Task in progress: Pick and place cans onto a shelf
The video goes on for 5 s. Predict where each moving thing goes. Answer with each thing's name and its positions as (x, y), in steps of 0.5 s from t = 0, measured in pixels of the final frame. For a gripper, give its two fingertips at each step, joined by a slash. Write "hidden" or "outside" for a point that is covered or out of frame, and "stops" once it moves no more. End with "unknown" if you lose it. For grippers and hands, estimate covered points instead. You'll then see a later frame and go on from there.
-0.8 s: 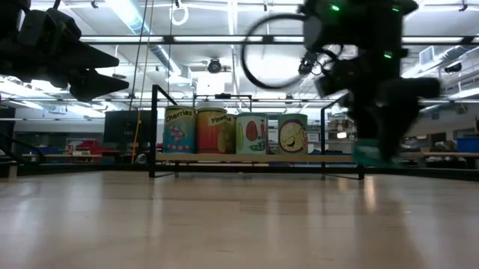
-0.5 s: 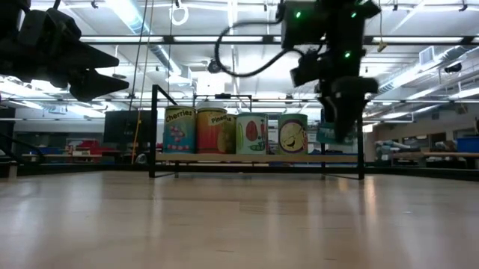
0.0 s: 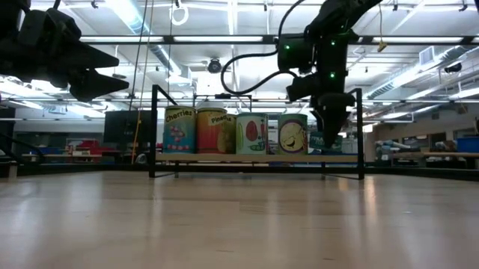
robot's right gripper: (327, 144)/(322, 140) (321, 144)/(317, 140) (316, 120)/(313, 116) (310, 90)/(315, 89) (323, 66)/(324, 78) (340, 60)/(335, 77) (350, 60)/(342, 80) (352, 58)/(342, 79) (351, 60)/(342, 84) stops

